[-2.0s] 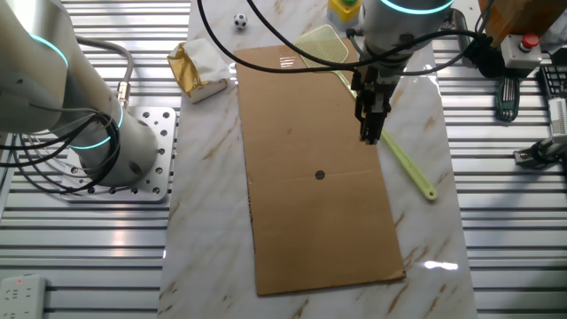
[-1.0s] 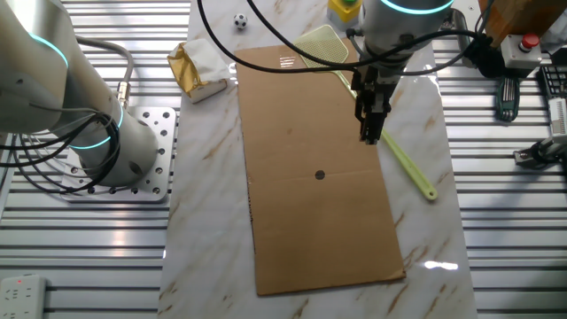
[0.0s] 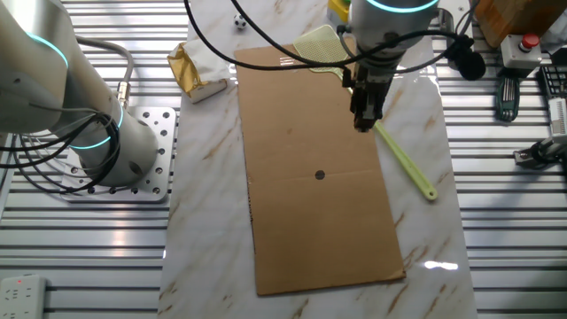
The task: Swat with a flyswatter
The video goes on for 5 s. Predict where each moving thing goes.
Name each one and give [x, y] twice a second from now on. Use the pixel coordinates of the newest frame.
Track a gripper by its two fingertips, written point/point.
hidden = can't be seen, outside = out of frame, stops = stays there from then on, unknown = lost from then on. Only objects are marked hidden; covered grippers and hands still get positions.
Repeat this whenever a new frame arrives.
gripper: [361, 102]/[360, 128] [361, 115]/[361, 117] [361, 116]/[361, 116] [361, 116]/[361, 116] [362, 118]/[362, 118] [369, 115]/[369, 115] [381, 105]/[381, 105] [384, 101]/[384, 101] [380, 110]/[380, 110] [380, 113]/[380, 113] [380, 116]/[380, 116]

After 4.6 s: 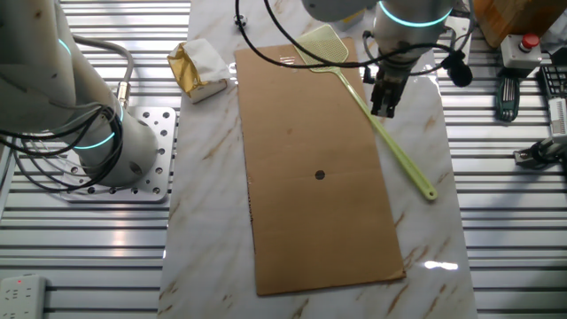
gripper: [380, 113]/[380, 113] [379, 116]/[379, 116] [379, 118]/[379, 118] [378, 120]/[378, 120] [378, 121]/[378, 121] [378, 122]/[378, 122] [379, 122]/[379, 122] [379, 122]/[379, 122] [379, 122]/[379, 122] [380, 117]/[378, 127] [379, 114]/[377, 129]

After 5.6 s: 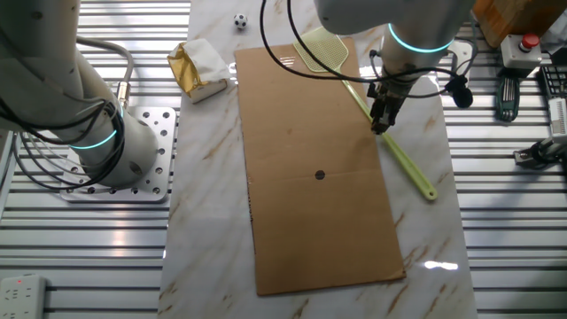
green flyswatter: [364, 108] [364, 108] [364, 108] [364, 108] [364, 108] [364, 108] [364, 108] [361, 109] [356, 111] [354, 113] [353, 116]

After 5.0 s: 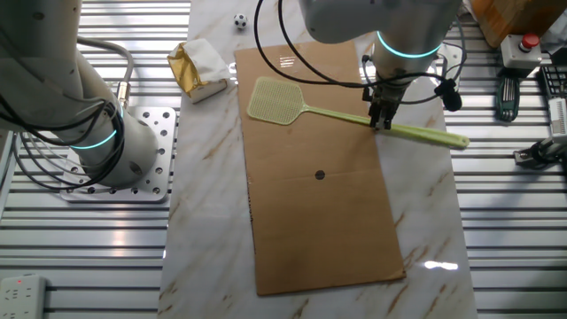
green flyswatter: [353, 116] [357, 109] [359, 112] [357, 118] [355, 122] [353, 127] stops
gripper: [378, 122]/[377, 126] [385, 113]/[385, 117] [387, 109]/[388, 113] [387, 109]/[388, 112] [386, 108]/[388, 111] [381, 103]/[384, 106] [377, 101]/[381, 103] [375, 105]/[378, 108] [375, 105]/[378, 108] [378, 104]/[381, 106] [380, 104]/[383, 106]

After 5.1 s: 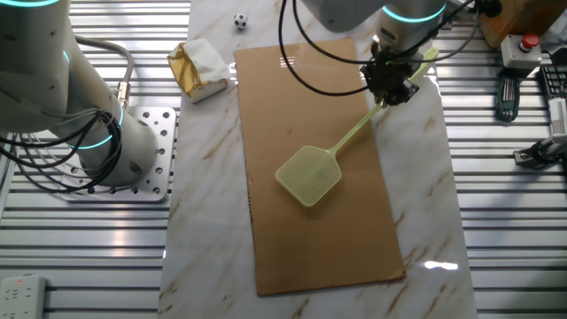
gripper: [380, 103]/[384, 106] [382, 104]/[385, 107] [382, 104]/[385, 106] [382, 105]/[386, 107] [381, 104]/[386, 108] [372, 97]/[397, 112] [372, 97]/[397, 112] [372, 96]/[397, 112] [372, 96]/[397, 112] [372, 96]/[397, 112] [357, 108]/[377, 124]

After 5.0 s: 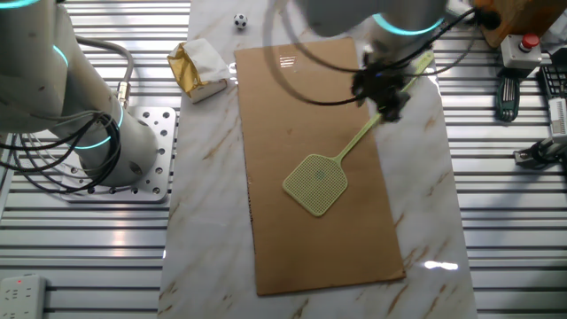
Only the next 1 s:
gripper: [361, 103]/[387, 122] [341, 124]/[352, 138] [315, 139]/[318, 158]

